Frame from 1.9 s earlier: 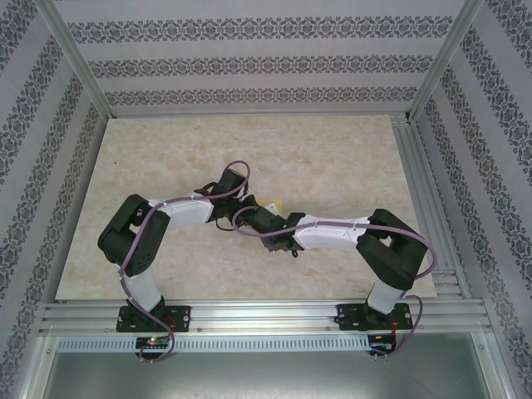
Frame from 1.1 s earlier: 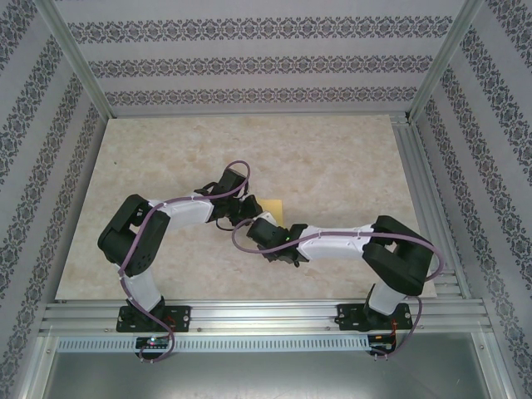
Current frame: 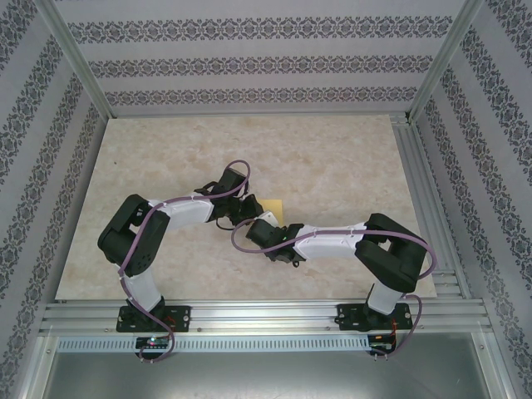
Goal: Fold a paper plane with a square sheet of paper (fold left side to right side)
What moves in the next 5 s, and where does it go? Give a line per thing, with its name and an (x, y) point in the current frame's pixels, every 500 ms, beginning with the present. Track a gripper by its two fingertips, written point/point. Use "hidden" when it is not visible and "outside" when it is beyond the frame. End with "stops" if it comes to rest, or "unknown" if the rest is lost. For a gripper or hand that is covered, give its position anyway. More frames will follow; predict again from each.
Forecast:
robot's left gripper: (261, 218)/(263, 216) (253, 219)/(263, 212) (239, 207)/(248, 201) (252, 222)/(256, 219) (268, 222)/(271, 220) stops
robot's right gripper: (275, 243)/(278, 240) (276, 242)/(277, 241) (278, 241)/(278, 241) (281, 239)/(281, 239) (281, 239)/(282, 239) (280, 239)/(284, 238) (280, 233)/(289, 231) (279, 236)/(288, 233) (277, 235)/(284, 233) (279, 234)/(281, 234) (282, 233)/(283, 233)

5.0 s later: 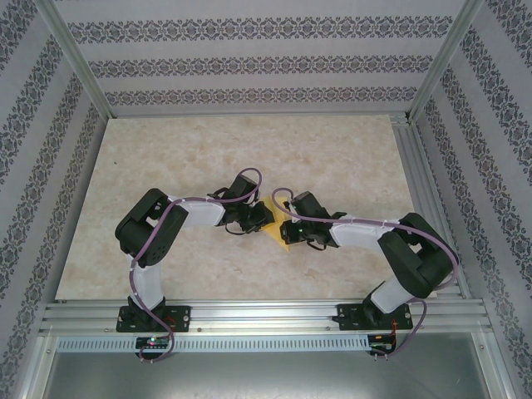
robot's right gripper: (282, 233)/(284, 233) (281, 234)/(282, 234) (276, 233)/(284, 232) (278, 232)/(290, 230) (275, 233)/(283, 231) (275, 232)/(281, 231) (277, 230)/(280, 230) (277, 228)/(284, 228) (283, 222)/(292, 222) (280, 229)/(287, 229) (278, 228)/(281, 228)

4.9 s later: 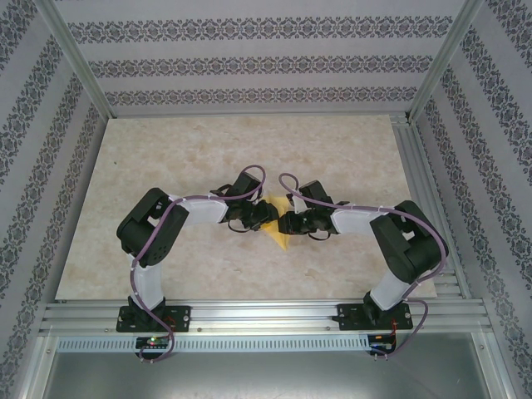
robot's right gripper: (278, 228)/(282, 228) (278, 228)/(278, 228) (279, 227)/(279, 227) (277, 227)/(279, 228) (275, 226)/(279, 227) (278, 223)/(283, 225) (285, 213)/(289, 215) stops

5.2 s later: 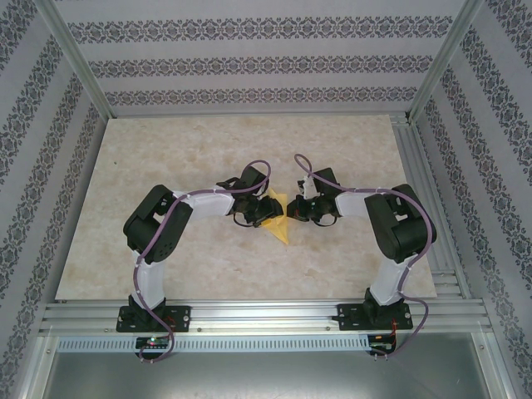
robot's right gripper: (285, 215)/(285, 215) (286, 216)/(286, 216) (285, 216)/(285, 216) (285, 216)/(285, 216) (284, 215)/(286, 216) (287, 211)/(290, 212) (278, 231)/(281, 233) (279, 236)/(281, 238) (280, 239)/(282, 241) (283, 249)/(286, 250) (284, 232)/(286, 233)

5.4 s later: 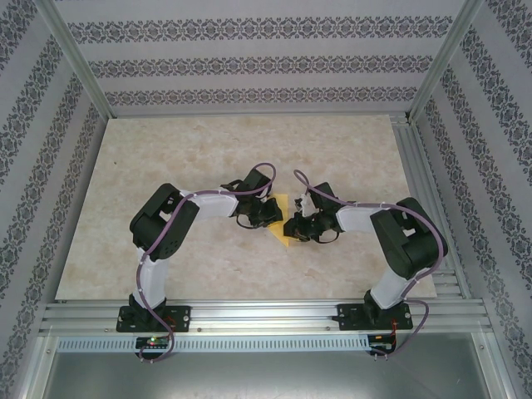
robot's left gripper: (278, 223)/(280, 222) (277, 222)/(280, 221) (270, 215)/(273, 213) (260, 205)/(262, 204) (278, 217)/(279, 216) (279, 218)/(281, 217) (272, 207)/(274, 206) (268, 193)/(270, 192) (258, 178)/(260, 177) (277, 204)/(280, 203) (275, 212)/(278, 212)

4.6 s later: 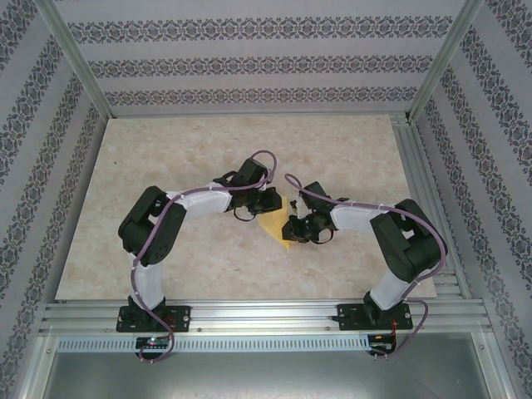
robot's left gripper: (277, 206)/(280, 206) (275, 212)/(278, 212) (275, 212)/(277, 212) (275, 212)/(277, 212) (275, 213)/(278, 212) (277, 216)/(279, 215) (277, 216)/(280, 215) (277, 216)/(280, 215) (279, 201)/(286, 199) (260, 193)/(269, 189) (267, 208)/(274, 204)
robot's right gripper: (283, 240)/(286, 241) (283, 240)/(285, 240) (280, 228)/(283, 229) (275, 229)/(278, 230) (279, 236)/(282, 237) (284, 245)/(286, 245) (287, 250)/(290, 251) (293, 259)/(296, 259) (303, 249)/(310, 251) (299, 218)/(307, 222) (294, 217)/(301, 220)

